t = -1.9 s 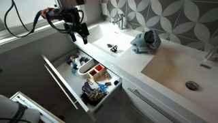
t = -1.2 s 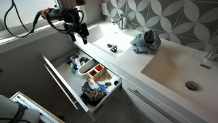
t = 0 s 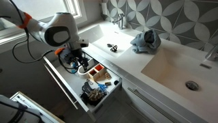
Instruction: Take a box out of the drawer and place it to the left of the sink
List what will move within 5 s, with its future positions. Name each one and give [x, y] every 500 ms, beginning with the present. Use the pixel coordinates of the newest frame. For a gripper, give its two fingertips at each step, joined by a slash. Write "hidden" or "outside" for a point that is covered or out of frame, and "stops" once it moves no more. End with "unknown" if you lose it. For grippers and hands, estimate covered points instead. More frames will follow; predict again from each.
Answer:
small wooden box with dark red interior: [94, 74] [94, 74] [94, 74] [94, 74] [94, 74] [94, 74] [94, 74] [94, 74] [94, 74] [94, 73] [91, 70]
gripper: [86, 70]/[78, 66] [86, 71]/[78, 66] [88, 75]/[81, 70] [91, 77]/[85, 72] [96, 77]/[91, 73] [97, 77]/[93, 73] [97, 76]/[95, 74] [98, 76]/[96, 74] [98, 75]/[97, 74] [97, 73]/[97, 72] [94, 69]/[94, 69]

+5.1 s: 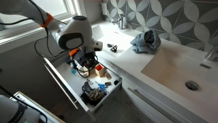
small wooden box with dark red interior: [91, 69] [90, 62] [89, 53] [88, 44] [82, 36] [75, 26] [66, 19] [69, 20] [69, 20] [69, 23] [71, 27]
gripper: [94, 68]/[94, 68] [95, 62]/[95, 62] [95, 62]/[95, 61] [90, 36]/[90, 35] [87, 29]/[87, 29] [79, 22]/[79, 22] [69, 14]/[69, 14] [72, 15]/[72, 15] [72, 14]/[72, 15] [70, 18]/[70, 18] [72, 22]/[72, 22]

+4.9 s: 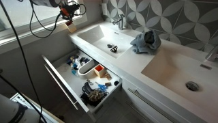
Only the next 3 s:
gripper: [72, 21]/[72, 22] [73, 24]/[73, 24] [74, 25]/[73, 25] [75, 23]/[72, 25] [76, 15]/[69, 19] [78, 14]/[68, 17] [66, 14]/[55, 14]

